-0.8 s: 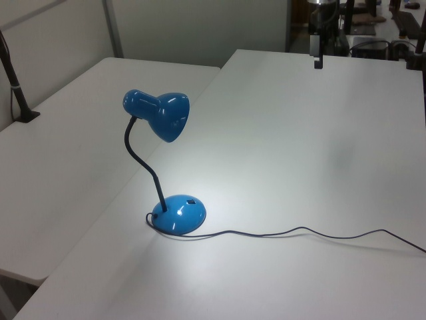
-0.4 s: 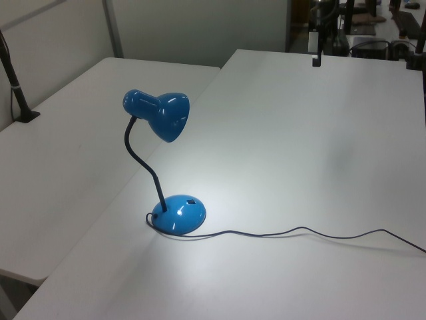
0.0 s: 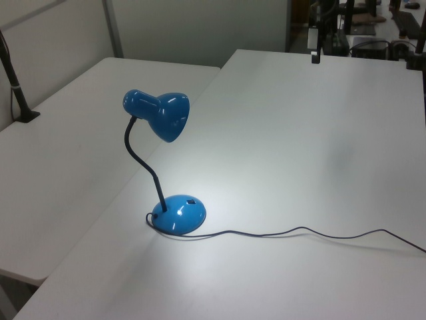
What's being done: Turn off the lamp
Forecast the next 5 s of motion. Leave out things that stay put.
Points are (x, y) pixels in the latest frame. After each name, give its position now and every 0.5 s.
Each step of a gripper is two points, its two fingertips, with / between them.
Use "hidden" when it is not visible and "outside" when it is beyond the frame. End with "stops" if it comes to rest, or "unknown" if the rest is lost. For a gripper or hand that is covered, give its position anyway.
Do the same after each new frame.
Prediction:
gripper: (327, 53)/(316, 64) (329, 47)/(317, 57) (324, 57)/(323, 57) (309, 78)/(309, 78) (264, 122)/(265, 122) (240, 148)/(240, 148) (222, 164)/(222, 164) (210, 188)/(210, 188) (196, 195)/(196, 195) (192, 198)/(192, 199) (192, 202)/(192, 202)

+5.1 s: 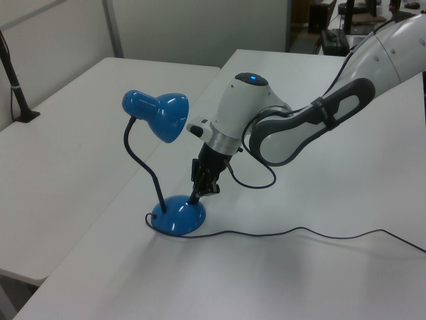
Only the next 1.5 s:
gripper: (192, 202)/(192, 202) (197, 186)/(197, 187) (241, 129)/(242, 134) (297, 72)/(291, 86)

